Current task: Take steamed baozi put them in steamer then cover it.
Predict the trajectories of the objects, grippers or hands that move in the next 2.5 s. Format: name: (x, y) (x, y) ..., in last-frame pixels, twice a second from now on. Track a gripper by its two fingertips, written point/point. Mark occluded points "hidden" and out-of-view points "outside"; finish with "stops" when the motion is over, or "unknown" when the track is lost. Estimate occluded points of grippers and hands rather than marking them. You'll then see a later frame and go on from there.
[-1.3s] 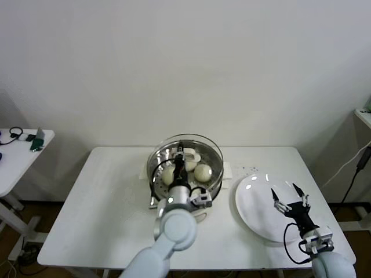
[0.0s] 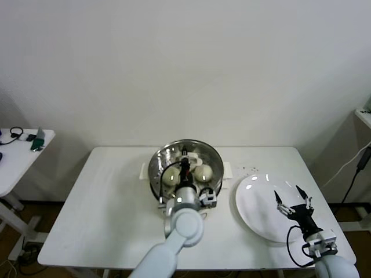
robot's left gripper: (184, 147)/(184, 148) (184, 148)/(184, 150) (182, 143)/(183, 154) (173, 143)/(177, 160) (154, 145)/(164, 162) (103, 156)/(127, 166)

